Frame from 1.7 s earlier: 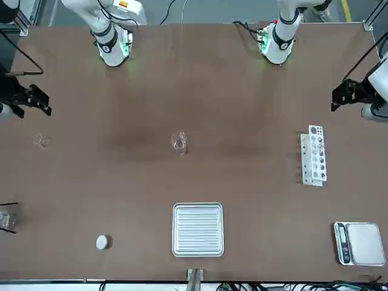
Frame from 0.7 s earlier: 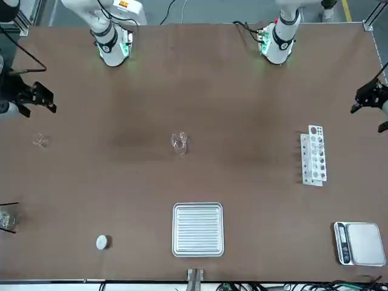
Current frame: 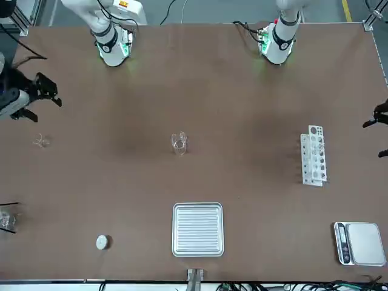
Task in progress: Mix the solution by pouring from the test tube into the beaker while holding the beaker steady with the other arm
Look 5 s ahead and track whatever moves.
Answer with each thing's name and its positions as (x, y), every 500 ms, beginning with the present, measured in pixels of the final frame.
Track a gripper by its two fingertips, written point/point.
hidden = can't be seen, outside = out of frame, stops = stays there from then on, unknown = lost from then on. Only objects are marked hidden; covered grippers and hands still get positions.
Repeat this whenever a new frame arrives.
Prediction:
left gripper: (61, 105)/(36, 121) (75, 118)/(61, 141) (91, 131)/(86, 161) (111, 148)/(109, 177) (126, 152)/(124, 179) (141, 150)/(138, 175) (155, 143)/(153, 167) (163, 139)/(161, 162) (169, 135)/(167, 158) stops
right gripper: (363, 127)/(379, 156) (351, 133)/(359, 162) (339, 138)/(342, 167) (328, 136)/(331, 163) (320, 138)/(323, 161) (315, 142)/(316, 159) (314, 145)/(315, 157) stops

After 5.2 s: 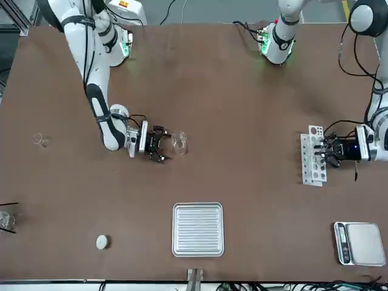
clear glass test tube: (317, 148) (319, 148) (320, 148) (322, 148) (315, 153) (290, 158) (261, 161) (237, 165) (224, 161) (209, 152) (202, 147)
left gripper: (172, 135)/(169, 158) (173, 135)/(170, 159) (173, 135)/(171, 159) (175, 135)/(173, 159) (177, 136)/(175, 159) stops
right gripper: (314, 147)/(315, 153) (316, 143)/(316, 149) (317, 140)/(318, 147) (321, 138)/(321, 145) (312, 142)/(312, 149) (285, 150)/(285, 157) (254, 154)/(254, 162) (229, 160)/(229, 167) (211, 155)/(210, 163) (199, 148)/(200, 156) (195, 145)/(197, 152)

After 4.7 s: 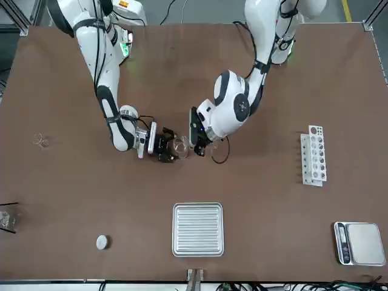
clear glass test tube: (203, 147) (201, 146) (199, 145) (197, 144) (198, 143) (198, 142) (199, 141) (199, 141) (198, 141) (199, 142) (204, 147)

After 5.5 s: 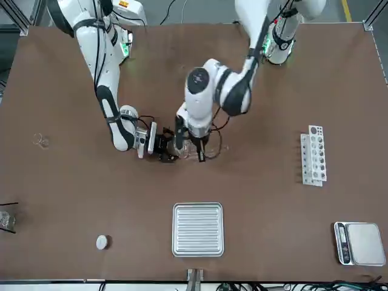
clear glass test tube: (208, 152) (245, 163) (283, 173) (307, 156) (323, 152) (322, 152) (321, 149) (321, 146) stops
left gripper: (178, 136)/(178, 158) (178, 136)/(177, 159) (178, 135)/(177, 160) (178, 135)/(177, 160) (178, 135)/(177, 160) (176, 137)/(174, 161) (172, 141)/(169, 165) (163, 143)/(160, 169) (149, 151)/(146, 178) (141, 167)/(133, 192) (129, 184)/(116, 204)
right gripper: (201, 153)/(202, 161) (239, 160)/(240, 168) (278, 167)/(278, 175) (304, 148)/(303, 156) (323, 142)/(323, 149) (324, 145)/(325, 152) (323, 142)/(323, 149) (322, 139)/(323, 146) (323, 134)/(324, 142) stops

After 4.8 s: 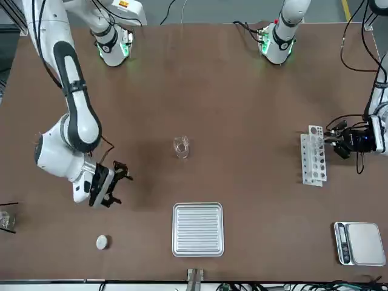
left gripper: (133, 179)/(121, 202) (124, 192)/(107, 207) (121, 192)/(101, 194) (108, 179)/(86, 181) (91, 162)/(68, 163) (73, 139)/(49, 140) (56, 116)/(31, 114) (46, 105)/(20, 102) (47, 112)/(22, 108) (48, 117)/(23, 114) (49, 118)/(23, 114)
right gripper: (324, 134)/(324, 141) (324, 135)/(324, 142) (324, 136)/(324, 143) (324, 138)/(324, 144) (323, 139)/(323, 146) (321, 141)/(321, 148) (318, 142)/(319, 149) (317, 143)/(317, 150) (316, 143)/(316, 150) stops

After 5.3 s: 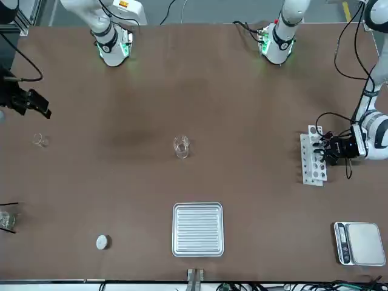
right gripper: (313, 144)/(313, 151) (312, 144)/(314, 152) (323, 139)/(327, 156) (342, 129)/(349, 155) (361, 122)/(370, 152) (358, 128)/(372, 159) (345, 130)/(365, 155) (334, 124)/(360, 142) (333, 117)/(361, 127) (334, 108)/(363, 111) (333, 107)/(361, 110)

